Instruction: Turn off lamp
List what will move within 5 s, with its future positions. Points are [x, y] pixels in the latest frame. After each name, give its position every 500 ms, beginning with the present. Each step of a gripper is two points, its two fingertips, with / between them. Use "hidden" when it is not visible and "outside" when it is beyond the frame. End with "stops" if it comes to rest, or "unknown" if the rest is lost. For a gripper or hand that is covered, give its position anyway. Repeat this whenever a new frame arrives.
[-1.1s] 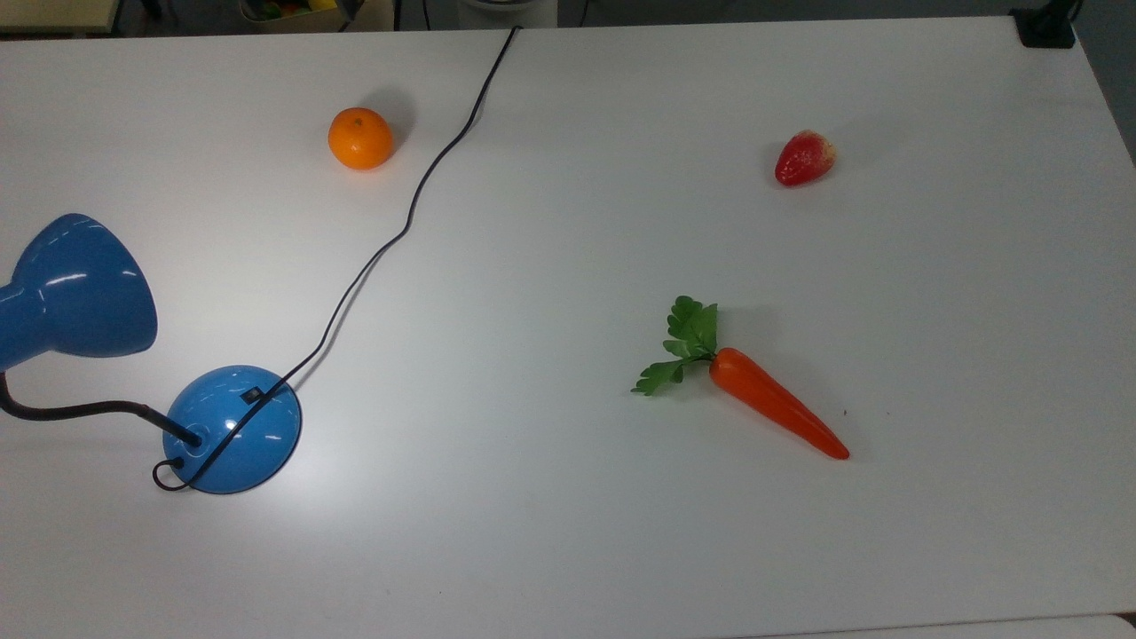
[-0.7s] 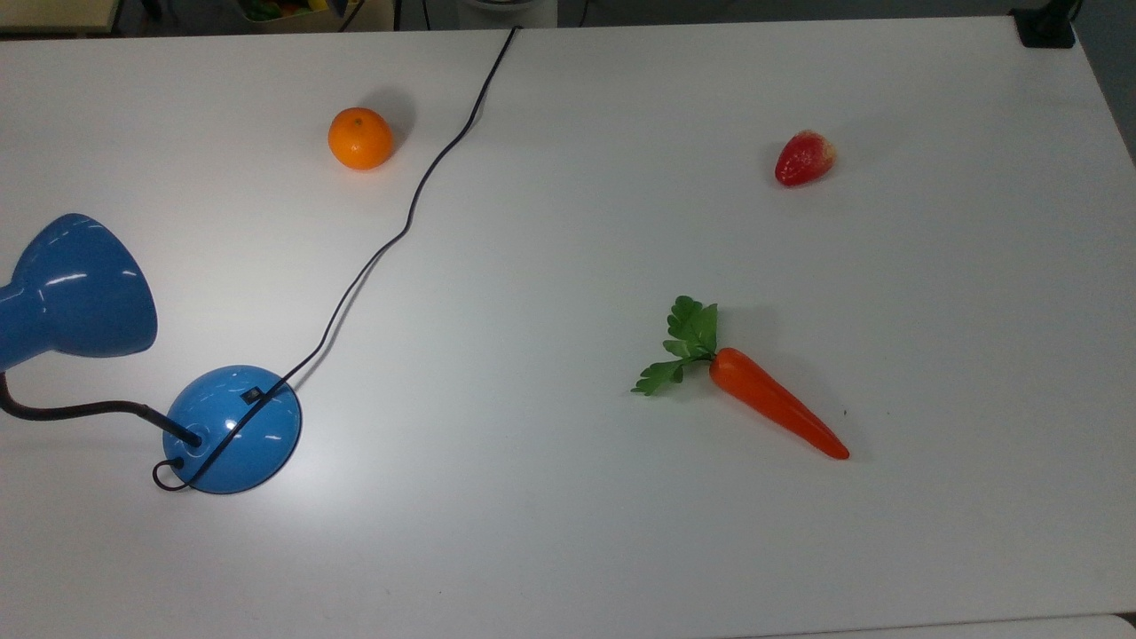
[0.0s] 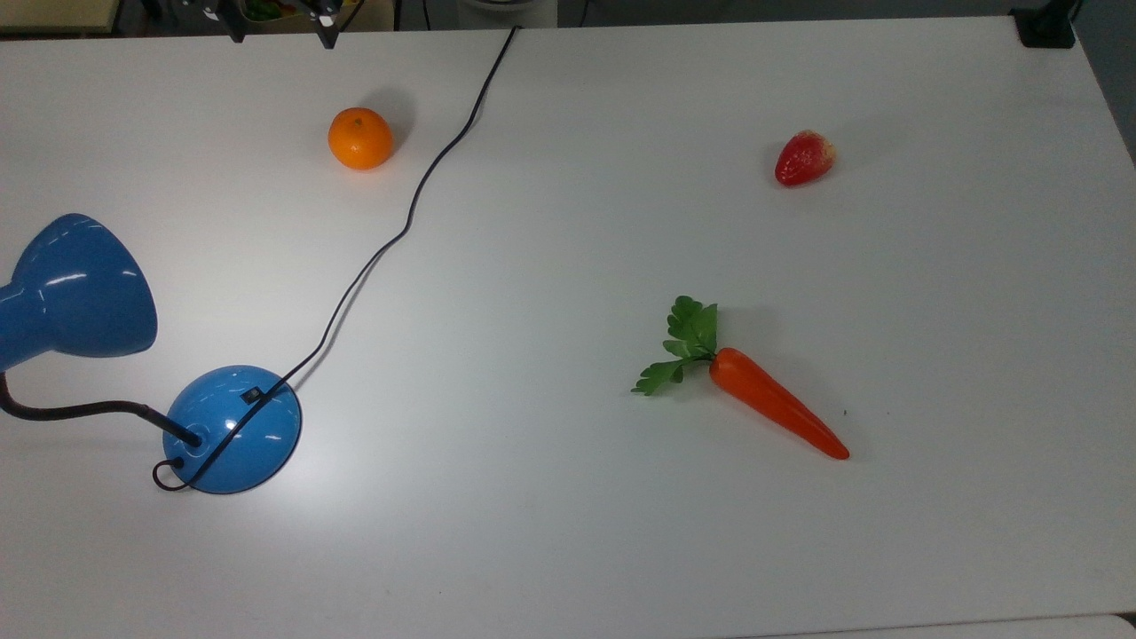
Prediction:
gripper: [244, 39]/[327, 44] [253, 93]/[290, 101] [251, 127]/[253, 128] [231, 174]/[232, 175] [225, 249]/[225, 250] [237, 317]/[237, 318] [247, 361]/[247, 361] [250, 379]/[251, 379] [256, 393]/[256, 393] stops

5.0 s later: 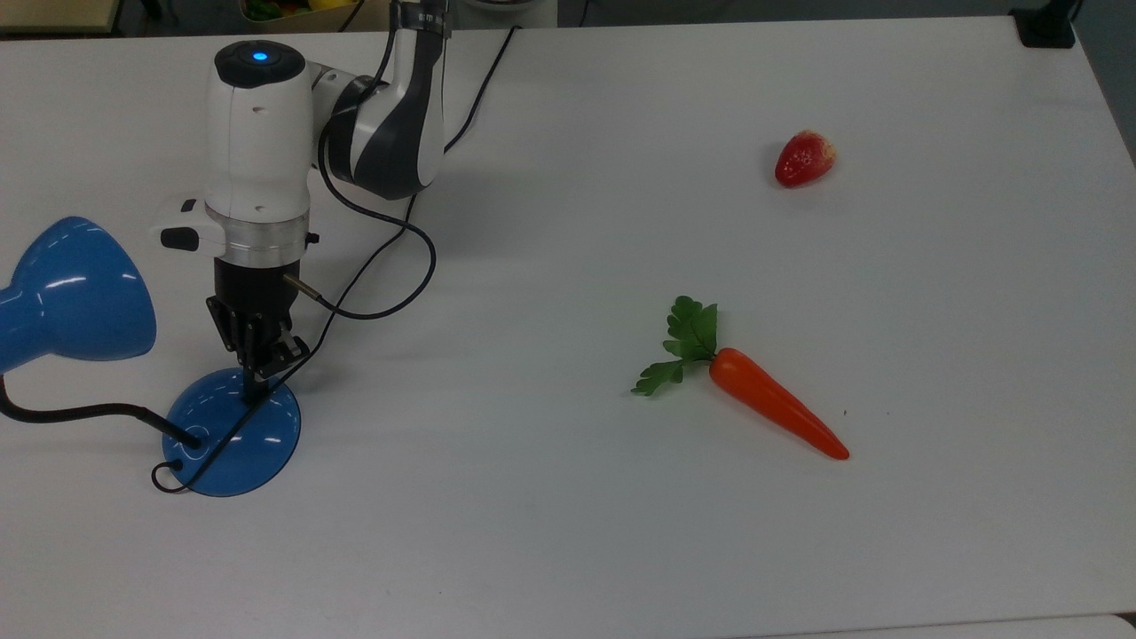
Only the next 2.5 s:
gripper: [258, 394]/[259, 394] [259, 388]/[259, 389] [296, 308]/[296, 308] [351, 158]/[360, 159] [301, 46]/[382, 45] [273, 1]/outside

